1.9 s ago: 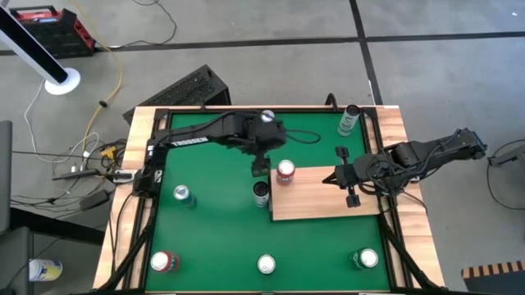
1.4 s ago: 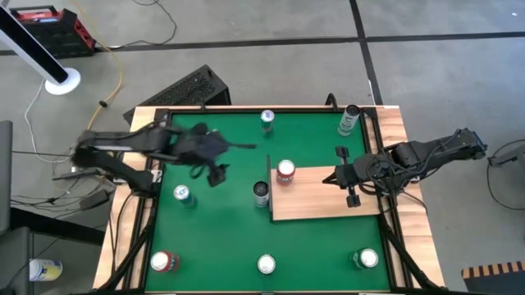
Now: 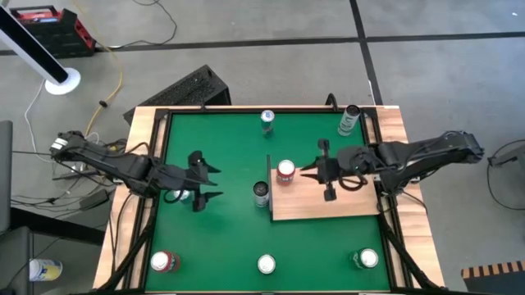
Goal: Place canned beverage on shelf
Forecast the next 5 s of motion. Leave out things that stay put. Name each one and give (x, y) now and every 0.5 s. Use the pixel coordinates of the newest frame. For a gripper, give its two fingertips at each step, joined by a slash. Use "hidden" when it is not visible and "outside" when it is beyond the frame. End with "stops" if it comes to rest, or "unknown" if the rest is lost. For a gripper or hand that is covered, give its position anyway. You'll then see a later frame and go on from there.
robot's left gripper: (222, 172)/(224, 192) (235, 172)/(234, 193) (233, 159)/(235, 178) (231, 154)/(235, 171) (230, 153)/(235, 170) (231, 155)/(235, 171) (231, 156)/(235, 173) (231, 159)/(234, 177) stops
robot's right gripper: (300, 176)/(300, 171) (320, 218)/(315, 202) (348, 251)/(339, 235) (382, 274)/(369, 256) (383, 282)/(370, 264) (371, 262)/(363, 245) (369, 248)/(370, 232) (370, 255)/(374, 240) (368, 255)/(371, 238) (366, 256)/(368, 239) (371, 262)/(373, 239)

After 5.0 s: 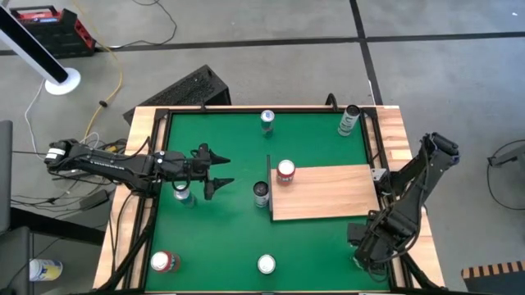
green soda can: (364, 259) (364, 259) (364, 259) (364, 259) (364, 258) (363, 256) (361, 250) (355, 241) (337, 216) (317, 183) (314, 173)
robot's right gripper: (371, 262)/(373, 239) (375, 264)/(379, 241) (370, 260)/(376, 239) (370, 270)/(375, 248) (368, 269)/(374, 247) (368, 265)/(373, 246) (368, 265)/(371, 247) (358, 245)/(359, 226) (341, 222)/(340, 204) (325, 186)/(327, 170) (321, 176)/(321, 161)

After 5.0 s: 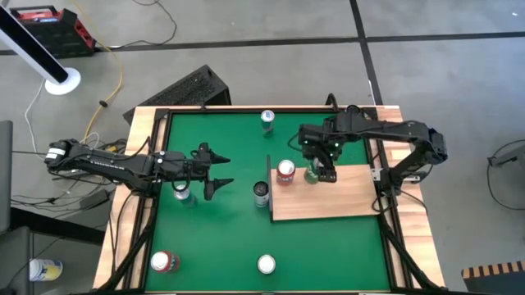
robot's right gripper: (321, 175)/(321, 160) (323, 180)/(323, 163) (321, 181)/(321, 163) (323, 176)/(323, 156) (337, 186)/(340, 169) (339, 186)/(339, 186) (331, 184)/(331, 184) (327, 178)/(327, 178) (320, 172)/(320, 171) (319, 194)/(319, 193) (313, 191)/(313, 190)

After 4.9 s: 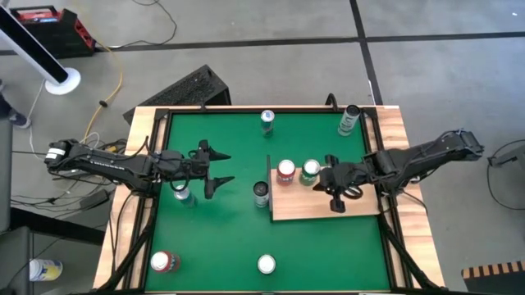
slim blue and silver can: (185, 196) (185, 196) (185, 196) (185, 196) (185, 196) (188, 195) (202, 188) (224, 188) (255, 190) (288, 189) (296, 196)
robot's left gripper: (232, 157)/(235, 176) (212, 167)/(216, 185) (186, 176)/(193, 192) (181, 182)/(189, 197) (180, 185)/(188, 199) (185, 188)/(190, 198) (202, 179)/(205, 190) (214, 176)/(215, 190) (240, 174)/(238, 190) (290, 176)/(286, 191) (299, 186)/(294, 199)
robot's right gripper: (313, 190)/(313, 190) (316, 189)/(315, 188) (315, 187)/(315, 186) (315, 187)/(315, 186) (315, 187)/(315, 186) (316, 187)/(315, 186) (317, 186)/(317, 185) (323, 181)/(323, 180) (325, 178)/(325, 177) (333, 172)/(333, 171) (337, 175)/(337, 174)

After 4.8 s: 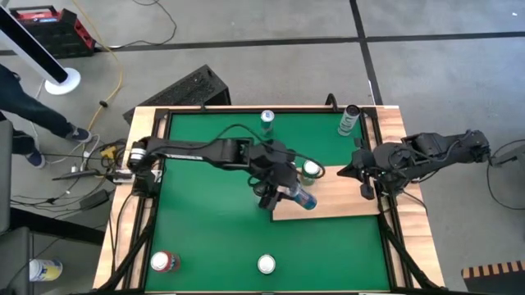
slim blue and silver can: (299, 194) (291, 198) (286, 198) (286, 201) (288, 202) (293, 201) (298, 201) stops
robot's left gripper: (299, 183)/(294, 197) (294, 188)/(289, 201) (288, 187)/(283, 200) (288, 191)/(282, 205) (289, 188)/(283, 203) (292, 186)/(285, 202) (266, 170)/(261, 187) (222, 146)/(223, 163) (219, 157)/(220, 172) (218, 168)/(219, 181) (208, 163)/(209, 176)
robot's right gripper: (338, 175)/(337, 174) (337, 175)/(337, 174) (335, 176)/(335, 175) (334, 176)/(334, 176) (334, 176)/(333, 176) (334, 176)/(334, 176) (321, 189)/(321, 187) (315, 203)/(310, 190) (309, 209)/(303, 191) (302, 211)/(296, 193) (302, 207)/(297, 190)

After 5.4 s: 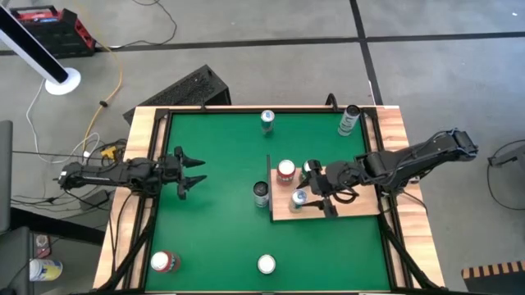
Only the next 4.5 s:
slim blue and silver can: (298, 201) (298, 201) (299, 201) (306, 201) (327, 185) (338, 173) stops
robot's right gripper: (301, 206)/(296, 189) (298, 206)/(294, 189) (299, 206)/(297, 189) (305, 205)/(303, 189) (327, 188)/(329, 173) (335, 174)/(341, 161) stops

